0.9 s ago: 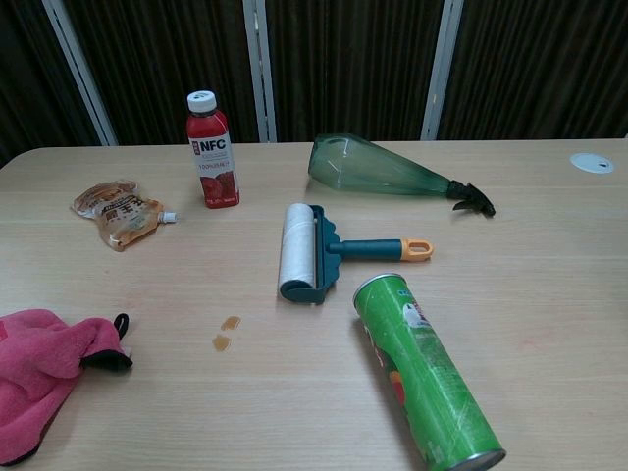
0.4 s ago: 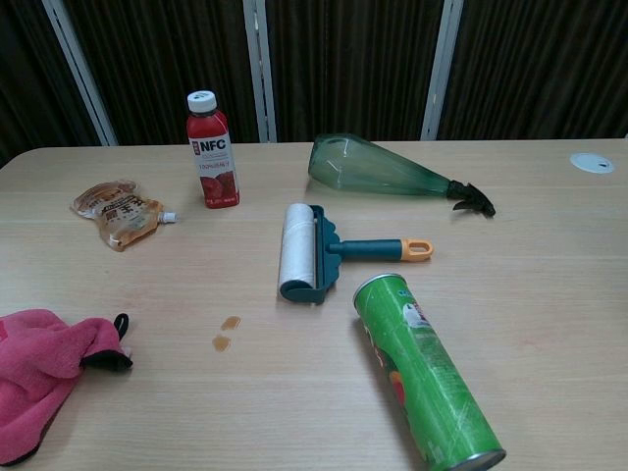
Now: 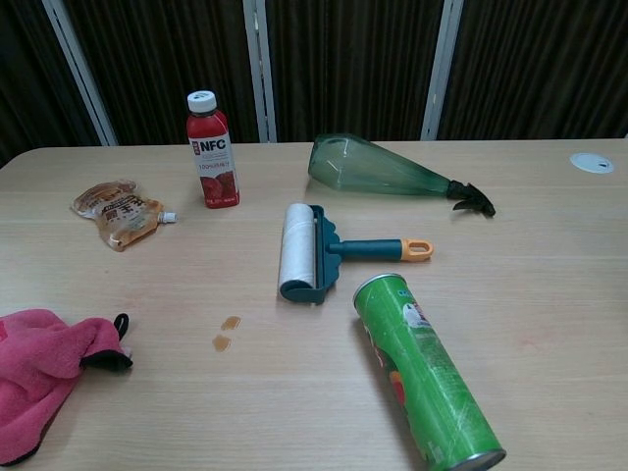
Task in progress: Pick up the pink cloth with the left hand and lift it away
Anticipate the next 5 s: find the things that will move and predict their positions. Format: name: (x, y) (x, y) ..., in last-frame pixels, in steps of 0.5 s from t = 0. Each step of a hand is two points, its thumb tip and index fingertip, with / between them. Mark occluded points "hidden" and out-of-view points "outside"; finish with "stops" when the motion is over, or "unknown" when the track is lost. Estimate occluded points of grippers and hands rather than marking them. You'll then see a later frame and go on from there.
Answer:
pink cloth with black trim: (47, 375) (47, 375) (47, 375) (49, 371) (126, 304) (226, 340) (238, 343) (203, 310) (152, 297) (208, 322) (225, 326)
left robot hand: outside outside (0, 353)/(45, 313) (12, 374)/(28, 336) (108, 300)/(118, 265) (208, 332)/(220, 294) (231, 339)/(240, 306) (196, 299)/(204, 272) (143, 289)/(151, 260) (198, 312)/(206, 283) (215, 318)/(223, 288)

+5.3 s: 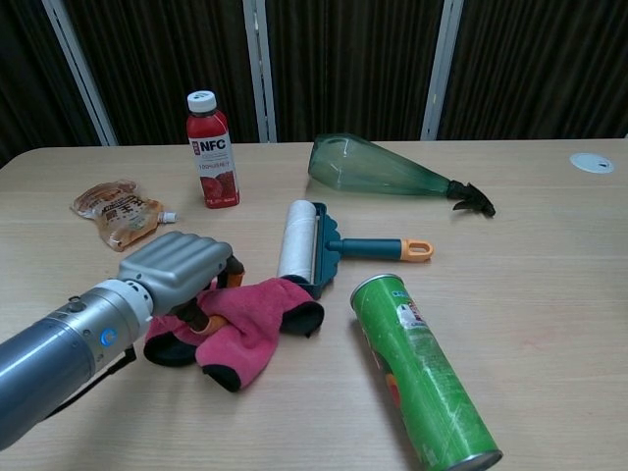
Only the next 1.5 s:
pink cloth with black trim: (235, 329) (116, 251) (62, 240) (53, 274)
left robot hand: (225, 321)/(233, 291) (104, 243)/(112, 212) (28, 231)/(39, 195) outside

